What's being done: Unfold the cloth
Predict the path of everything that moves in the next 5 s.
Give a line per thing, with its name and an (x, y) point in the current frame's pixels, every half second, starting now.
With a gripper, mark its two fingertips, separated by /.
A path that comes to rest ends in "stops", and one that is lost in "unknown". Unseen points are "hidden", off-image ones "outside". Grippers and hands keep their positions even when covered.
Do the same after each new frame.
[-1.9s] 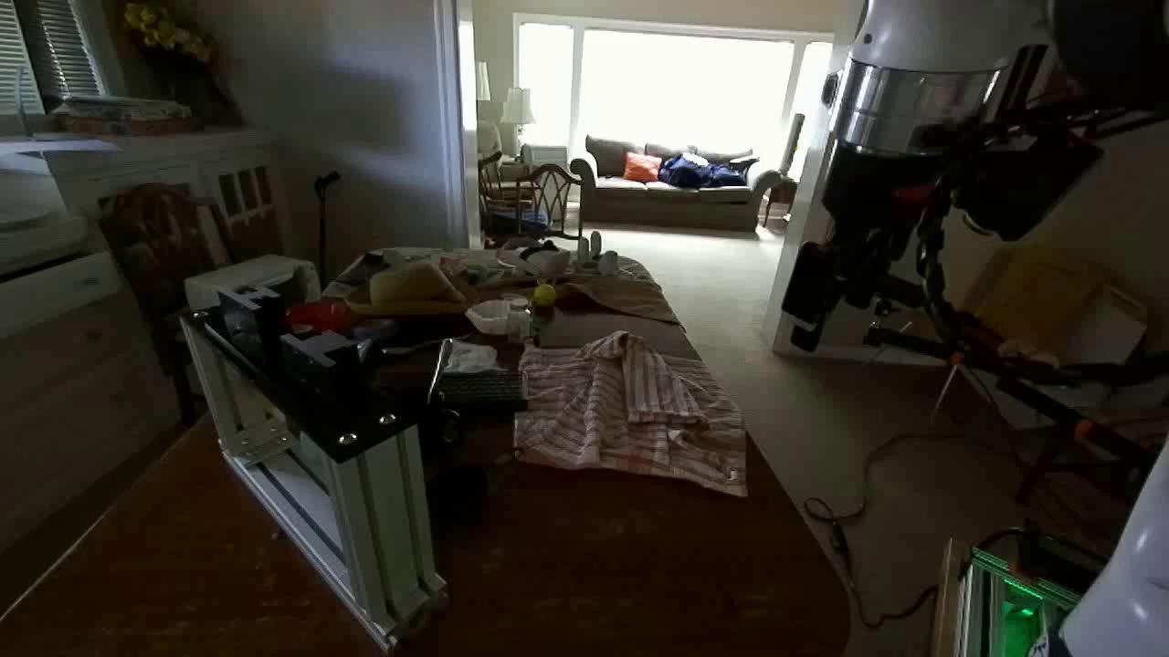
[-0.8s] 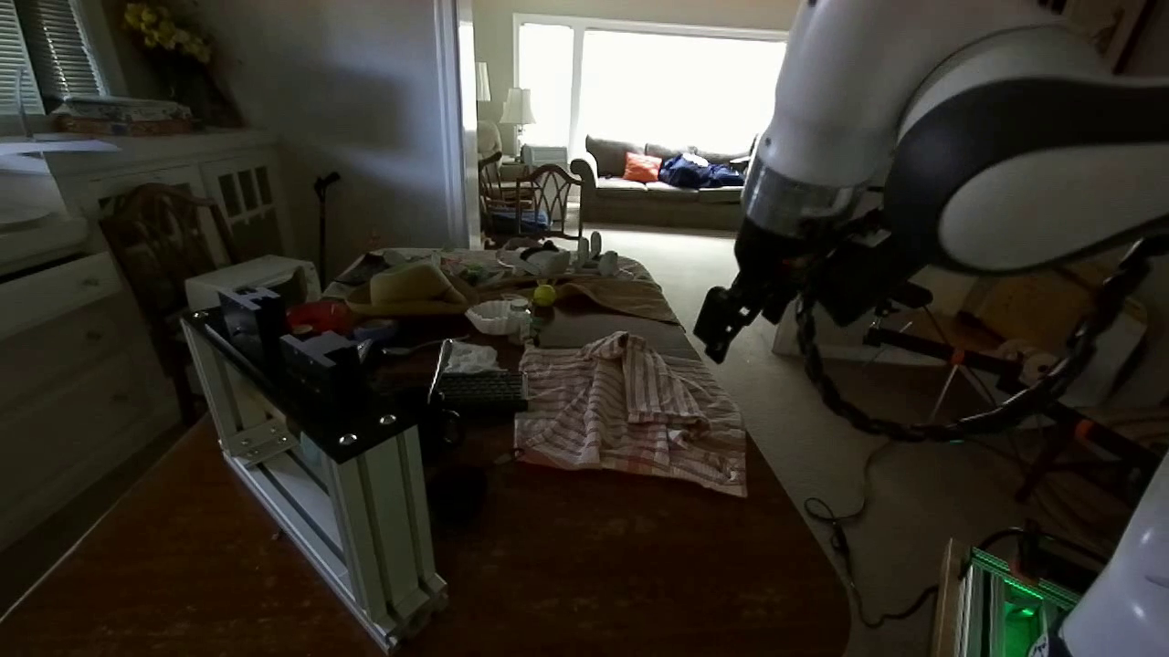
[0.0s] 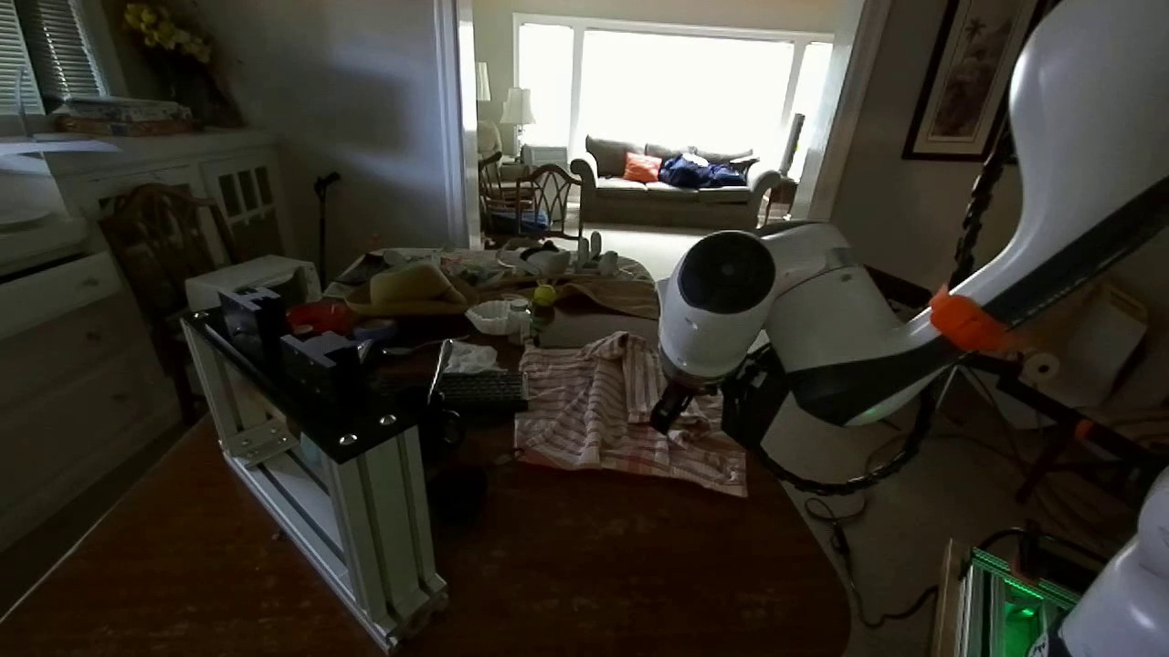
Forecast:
red and white striped cloth: (626, 412) (626, 412) (626, 412) (626, 412) (626, 412) (626, 412) (626, 412) (626, 420) (625, 443) (625, 480) (625, 512)
gripper: (699, 368)/(667, 417) (696, 389)/(667, 436) (686, 384)/(659, 432) (666, 405)/(644, 455) (656, 424)/(638, 473) (650, 427)/(637, 472) (645, 442)/(640, 464) (640, 464)/(639, 467) (632, 493)/(632, 497) (627, 536)/(627, 540) (625, 585)/(627, 590)

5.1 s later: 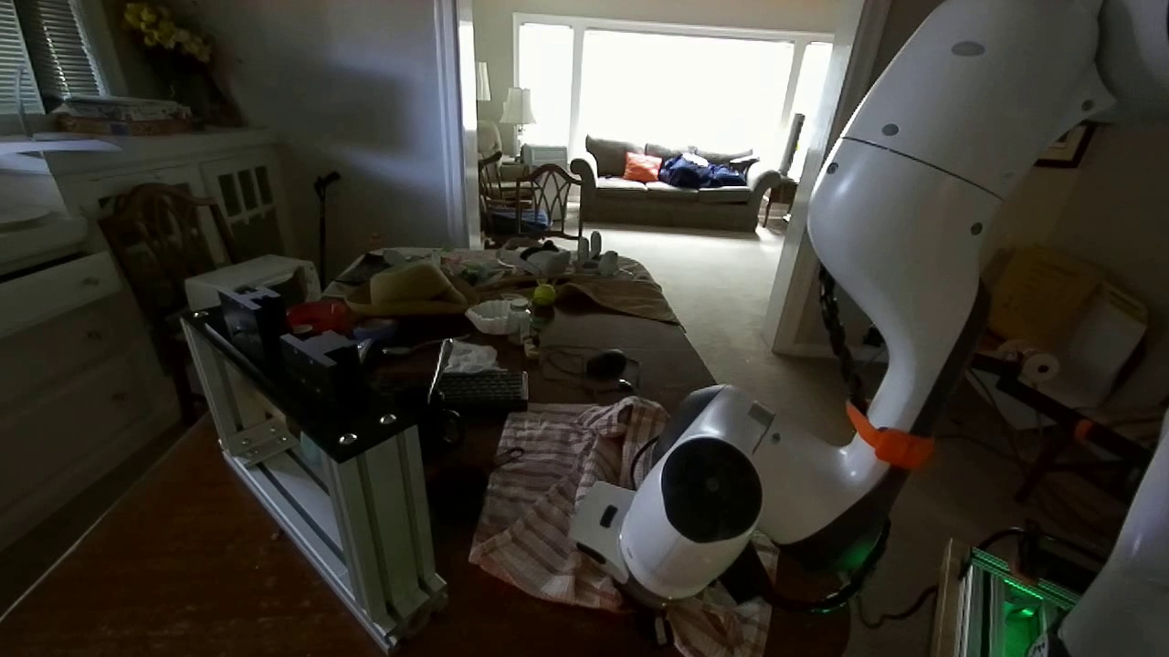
gripper: (625, 595)/(627, 600) (630, 580)/(636, 623) (621, 579)/(616, 650) (589, 499)/(559, 551) (629, 409)/(592, 447) (688, 413)/(648, 454) (700, 422)/(661, 467) (688, 435)/(651, 482) (676, 471)/(642, 522) (672, 499)/(646, 545) (669, 516)/(650, 553)

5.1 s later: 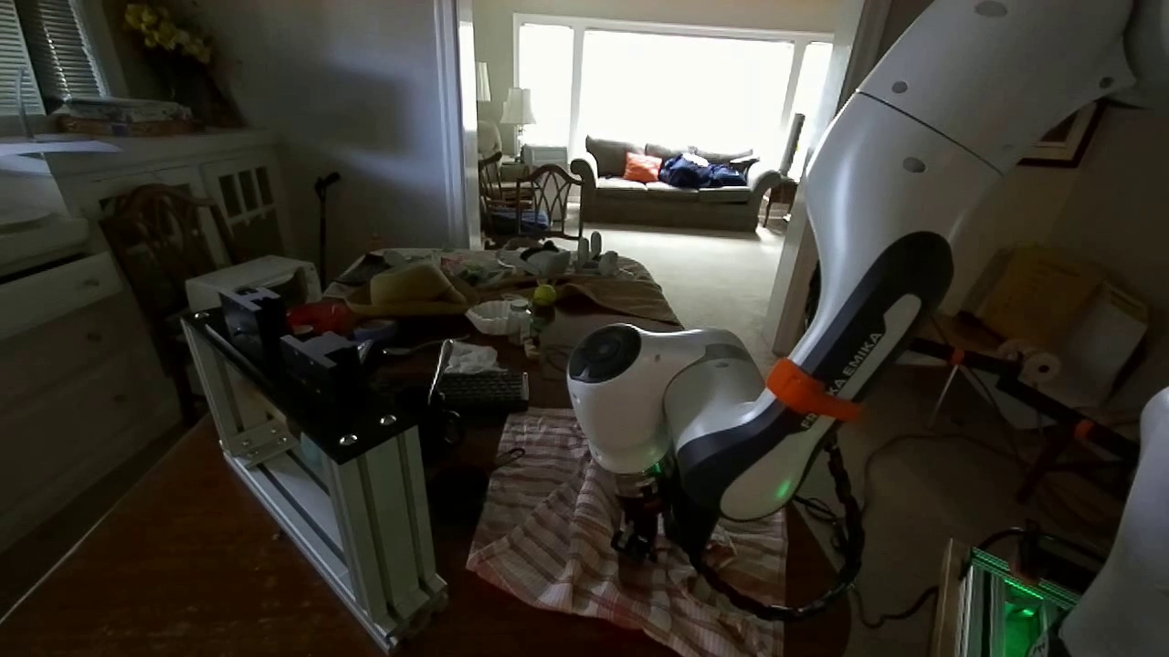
gripper: (668, 517)/(650, 554) (653, 539)/(651, 544) (647, 531)/(646, 534) (669, 469)/(667, 471) (716, 402)/(714, 404) (769, 395)/(767, 396) (811, 398)/(808, 399) (822, 422)/(815, 424) (802, 403)/(771, 417) (746, 379)/(707, 404) (701, 369)/(652, 383)

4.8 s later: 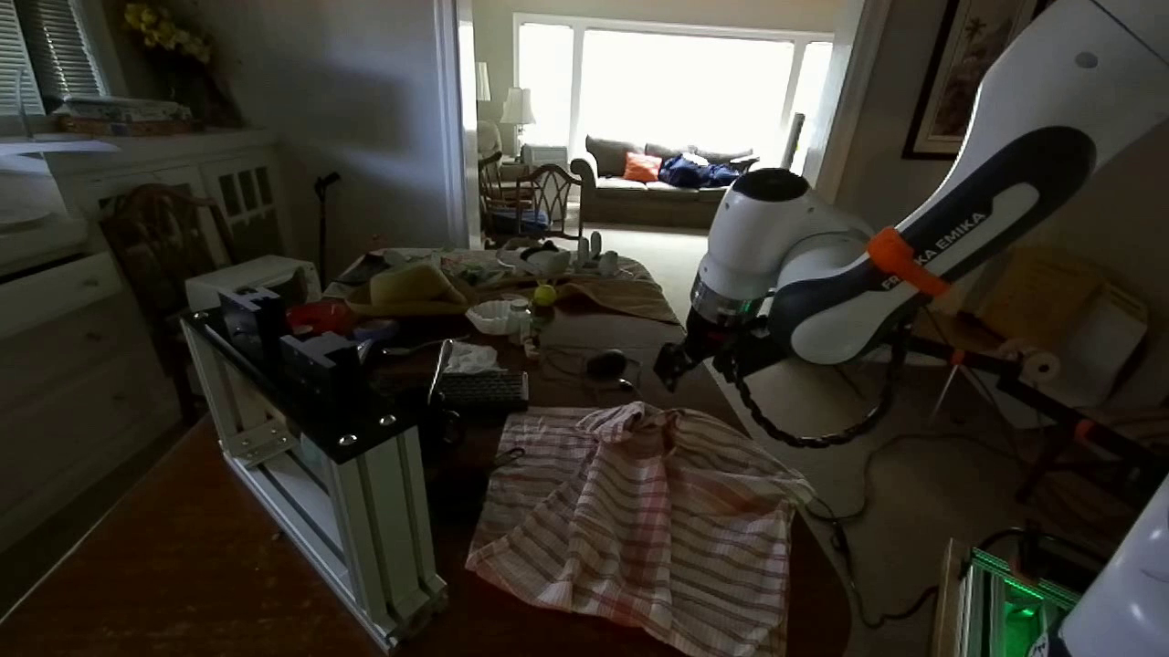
red and white striped cloth: (639, 522) (639, 522) (639, 522) (639, 522) (639, 522) (639, 522) (639, 522) (638, 520) (627, 512) (614, 500) (611, 500)
gripper: (714, 368)/(670, 387) (689, 388)/(637, 396) (667, 420)/(616, 426) (662, 419)/(611, 425) (650, 429)/(599, 432) (638, 429)/(597, 428) (624, 434)/(610, 434) (602, 421)/(601, 421) (553, 373)/(552, 372) (516, 337)/(515, 336) (521, 348)/(520, 348)

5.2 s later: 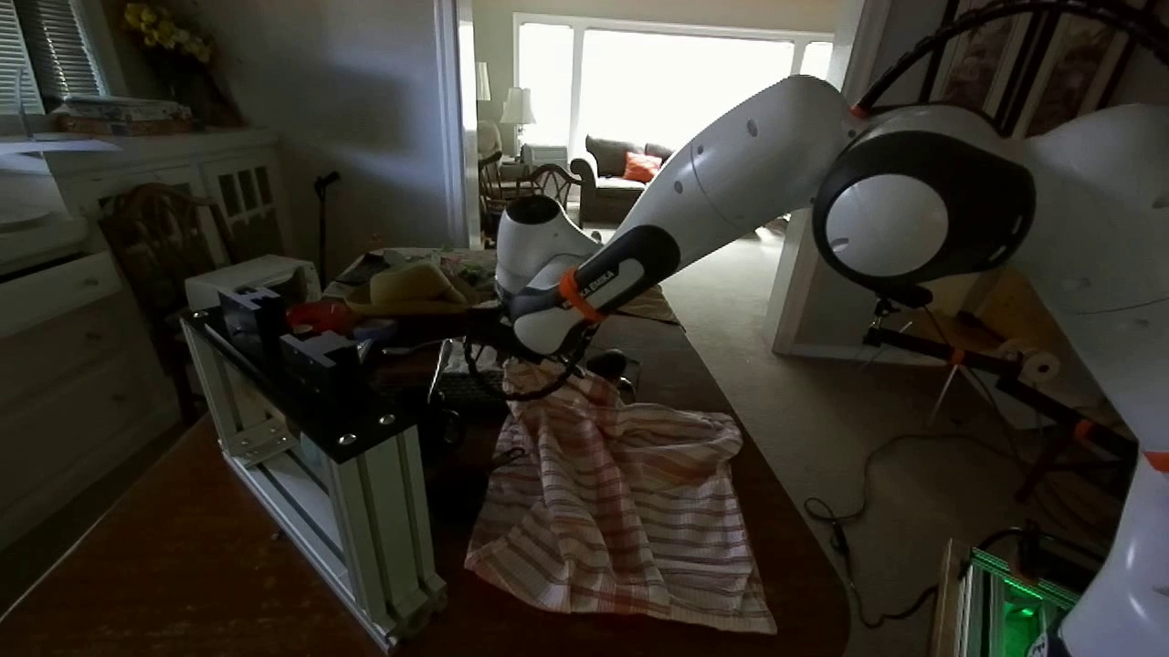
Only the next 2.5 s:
gripper: (517, 356)/(516, 356) (518, 370)/(498, 363) (565, 377)/(514, 374) (635, 388)/(588, 399) (637, 411)/(601, 431) (636, 410)/(603, 431)

